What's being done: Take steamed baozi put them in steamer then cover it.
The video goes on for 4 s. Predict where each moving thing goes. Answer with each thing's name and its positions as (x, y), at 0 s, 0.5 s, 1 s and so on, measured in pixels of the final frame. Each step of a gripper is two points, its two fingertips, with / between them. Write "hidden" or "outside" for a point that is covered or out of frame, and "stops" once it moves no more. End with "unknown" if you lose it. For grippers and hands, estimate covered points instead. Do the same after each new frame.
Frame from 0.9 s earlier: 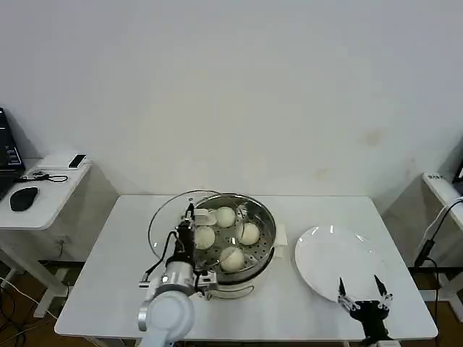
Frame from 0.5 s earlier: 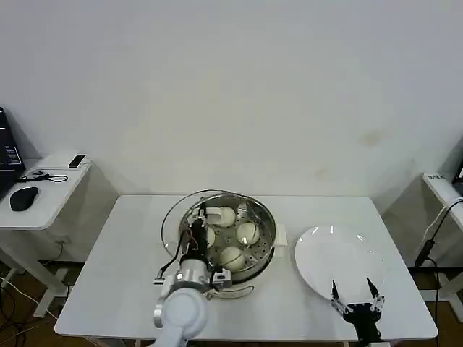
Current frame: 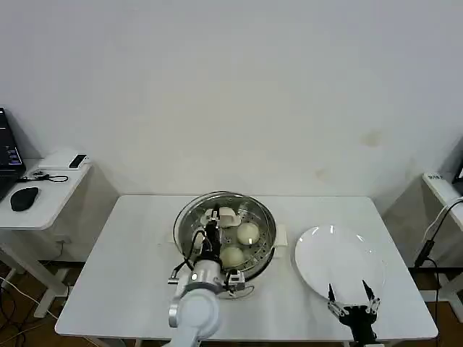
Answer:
robot's left gripper: (222, 208)/(222, 208) (228, 210)/(228, 210) (228, 202)/(231, 220) (227, 203)/(230, 221) (217, 213)/(224, 230) (162, 218)/(184, 231) (108, 250)/(139, 251) (96, 270)/(126, 268) (101, 285)/(132, 283)
robot's right gripper: (333, 281)/(361, 278) (329, 282)/(357, 279) (326, 283)/(354, 280) (324, 284)/(351, 281) (322, 286)/(350, 283) (322, 283)/(350, 279) (321, 284)/(348, 278) (317, 285)/(343, 277) (313, 289)/(340, 281)

